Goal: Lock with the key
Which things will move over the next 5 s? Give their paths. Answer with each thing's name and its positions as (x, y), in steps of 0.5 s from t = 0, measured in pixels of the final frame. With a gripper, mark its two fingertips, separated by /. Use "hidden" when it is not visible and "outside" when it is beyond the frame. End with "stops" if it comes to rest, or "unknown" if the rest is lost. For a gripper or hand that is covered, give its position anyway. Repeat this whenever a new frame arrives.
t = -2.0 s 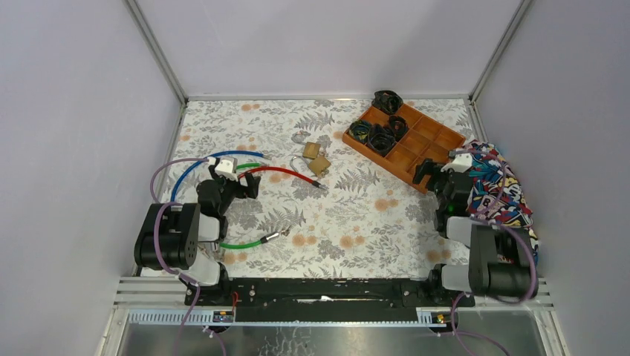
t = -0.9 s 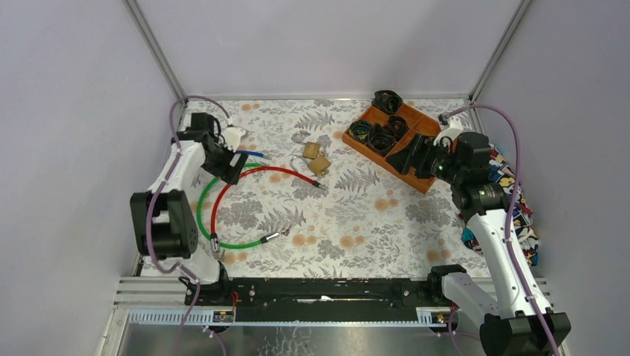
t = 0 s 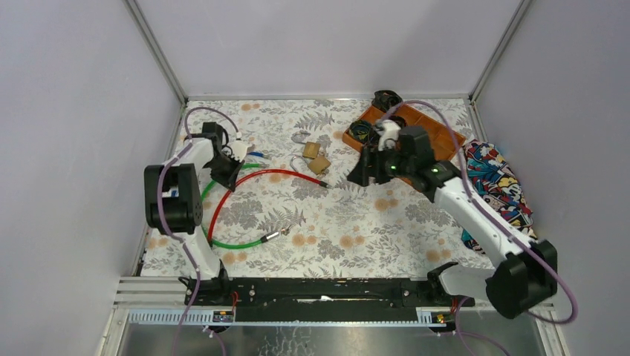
red cable lock: (261, 202) (263, 194) (265, 187) (290, 155) (319, 143) (319, 172) (319, 167) (315, 165) (296, 140) (281, 114) (270, 109)
keys of red lock: hidden (213, 257) (215, 252) (246, 218) (289, 195) (295, 255) (300, 241) (297, 243) (315, 211) (322, 175) (321, 173)
robot's left gripper: (232, 188)/(232, 188) (234, 173)/(234, 173) (237, 171)/(237, 171) (239, 150)/(253, 168) (257, 171)/(267, 202) (267, 177)/(271, 209) (288, 209)/(283, 242) (294, 219)/(294, 220) (296, 169)/(296, 170) (275, 135)/(275, 134) (269, 131)/(268, 130)
robot's right gripper: (348, 178)/(365, 173) (294, 169)/(309, 152) (300, 161)/(301, 160) (321, 133)/(323, 131) (349, 126)/(351, 124) (348, 131)/(349, 128) (344, 130)/(345, 127) (342, 127)/(343, 124) (322, 118)/(324, 117) (313, 103)/(314, 101) (301, 91)/(303, 89)

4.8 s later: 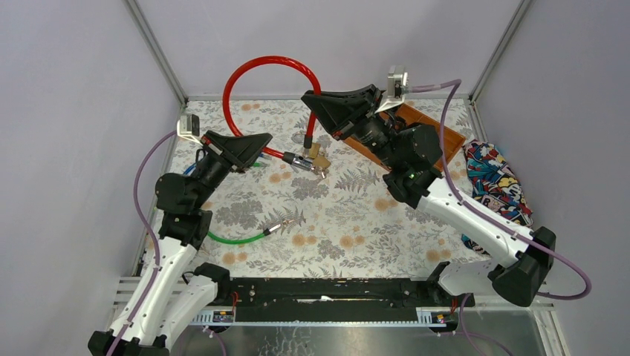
red cable lock: (273, 110) (266, 107) (262, 106) (259, 105) (271, 115) (275, 134) (274, 140) (272, 142) (272, 144) (276, 140) (287, 127)
keys of red lock: (322, 174) (320, 171) (315, 171) (308, 172) (303, 176) hidden hidden hidden hidden hidden hidden
robot's left gripper: (270, 132)/(270, 132) (268, 130)/(268, 129) (267, 129)/(266, 128) (262, 122)/(261, 121) (264, 133)/(264, 133) (272, 147)/(273, 149) (276, 147)/(276, 149) (274, 145)/(275, 146) (286, 159)/(286, 168) (287, 159)/(287, 160) (284, 149)/(284, 151)
robot's right gripper: (305, 93)/(307, 91) (294, 89)/(296, 87) (293, 88)/(294, 86) (291, 90)/(292, 88) (301, 107)/(303, 105) (300, 157)/(306, 146) (283, 178)/(290, 158) (284, 176)/(287, 167) (283, 183)/(284, 173) (284, 183)/(285, 168) (325, 154)/(341, 133)

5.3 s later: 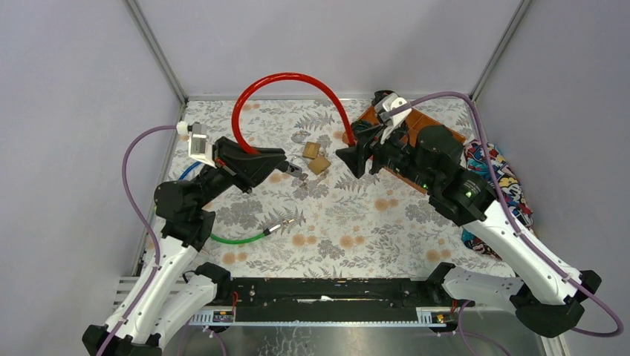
red cable lock: (292, 120) (278, 118) (297, 135) (304, 135) (302, 129) (295, 119) (282, 105) (266, 98) (253, 94) (235, 90) (233, 88)
keys of red lock: (304, 182) (310, 187) (294, 193) (294, 192) (294, 185) (296, 179) (303, 169) (300, 160) (297, 154) (284, 150) (284, 150)
robot's left gripper: (284, 150)/(285, 152) (289, 158)/(289, 160) (288, 171)/(289, 174) (289, 167)/(289, 170) (288, 159)/(289, 161) (289, 159)/(290, 161) (283, 137)/(284, 137) (268, 124)/(267, 123) (261, 117)/(260, 116) (251, 112)/(250, 111) (251, 115)/(250, 113)
robot's right gripper: (337, 150)/(356, 134) (328, 139)/(354, 117) (324, 134)/(342, 120) (330, 138)/(353, 121) (345, 144)/(367, 128) (343, 133)/(346, 132) (310, 115)/(313, 113) (280, 106)/(283, 104) (274, 104)/(277, 101) (255, 102)/(257, 99) (249, 110)/(255, 104)

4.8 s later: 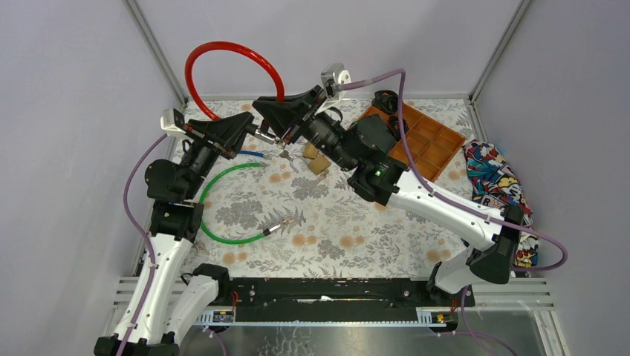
red cable lock: (235, 89) (229, 86) (214, 82) (197, 77) (193, 77) (192, 77) (193, 77) (193, 81) stops
keys of red lock: (283, 151) (284, 149) (281, 142) (276, 142) (273, 143) (272, 144) (274, 144) (275, 147) (275, 150) hidden hidden
robot's left gripper: (251, 112)/(250, 111) (250, 117)/(249, 116) (239, 115)/(238, 114) (229, 117)/(228, 118) (228, 116)/(228, 117) (227, 116)/(227, 117) (227, 116)/(227, 117) (230, 122)/(230, 123) stops
robot's right gripper: (254, 103)/(257, 100) (243, 125)/(264, 105) (286, 122)/(310, 103) (281, 128)/(293, 128) (267, 131)/(271, 133) (267, 134)/(269, 135) (266, 140)/(270, 141) (283, 120)/(294, 113) (263, 134)/(266, 132) (259, 151)/(259, 149) (268, 151)/(268, 148)

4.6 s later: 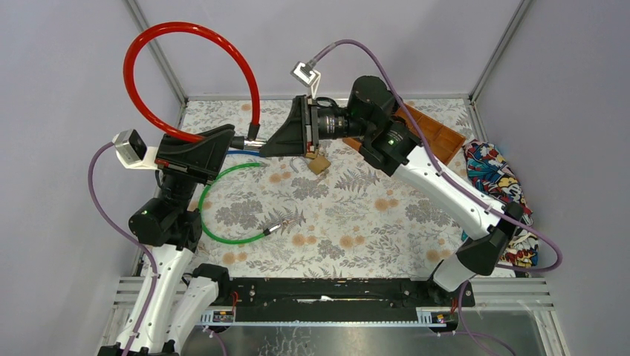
red cable lock: (193, 84) (196, 82) (199, 81) (198, 82) (191, 82) (184, 83) (277, 128) (357, 204) (369, 215) stops
keys of red lock: hidden hidden (274, 157) hidden hidden (312, 147) (383, 154) (411, 162) hidden (366, 218) (366, 219)
robot's left gripper: (230, 124)/(230, 126) (230, 124)/(230, 126) (230, 123)/(230, 125) (231, 118)/(231, 119) (234, 118)/(234, 118) (225, 114)/(225, 115) (285, 149)/(286, 148) (363, 220)/(364, 220) (345, 218)/(368, 213) (260, 175)/(285, 169) (230, 175)/(255, 181)
robot's right gripper: (260, 152)/(260, 149) (268, 150)/(268, 148) (268, 148)/(268, 148) (264, 144)/(264, 144) (268, 141)/(268, 141) (315, 145)/(315, 145) (385, 154)/(385, 154) (414, 166)/(414, 166) (394, 190)/(394, 190) (367, 207)/(370, 207) (346, 186)/(374, 183)

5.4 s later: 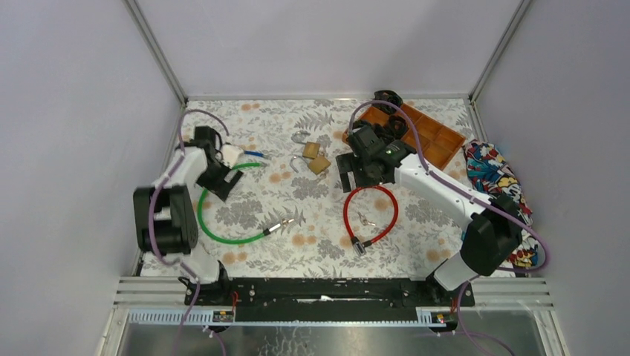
green cable lock: (235, 206) (244, 211) (252, 216) (255, 218) (262, 217) (293, 188) (312, 152) (313, 139) stops
keys of green lock: (287, 222) (287, 241) (287, 259) (285, 269) (283, 275) (302, 243) (322, 196) (318, 191) (317, 201) (322, 191) (328, 199)
robot's left gripper: (203, 186)/(224, 199) (206, 201)/(206, 201) (225, 185)/(225, 185) (235, 186)/(235, 186) (239, 182)/(239, 182) (256, 169)/(269, 199) (266, 169)/(278, 200) (284, 182)/(291, 212) (289, 178)/(296, 203) (296, 181)/(302, 205) (300, 179)/(307, 197)
robot's right gripper: (348, 189)/(375, 182) (351, 195)/(378, 188) (304, 171)/(322, 156) (274, 180)/(285, 165) (280, 189)/(281, 188) (317, 169)/(318, 166) (340, 136)/(341, 132) (348, 122)/(350, 118) stops

